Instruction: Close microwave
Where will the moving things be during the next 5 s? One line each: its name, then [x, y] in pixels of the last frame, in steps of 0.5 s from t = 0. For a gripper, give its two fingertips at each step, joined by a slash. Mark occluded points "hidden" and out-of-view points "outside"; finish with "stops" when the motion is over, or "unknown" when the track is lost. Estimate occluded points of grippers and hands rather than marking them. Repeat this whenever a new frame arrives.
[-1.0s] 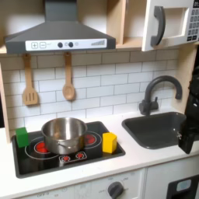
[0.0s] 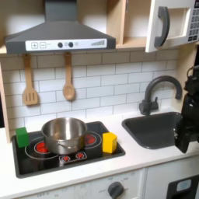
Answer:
white microwave door: [176, 21] [176, 21] [176, 21] [176, 21] [176, 21] [176, 20] [174, 20] [170, 20] [167, 19] [165, 19] [163, 18]
gripper: [180, 149]/[197, 144] [175, 138]/[193, 134] [177, 127]/[195, 124] [178, 117]/[196, 113] [174, 108]/[191, 104] [167, 103]/[183, 98] [160, 99]/[176, 94] [154, 95]/[168, 90] [148, 90]/[163, 85] [145, 88]/[159, 83] [140, 87]/[154, 82]

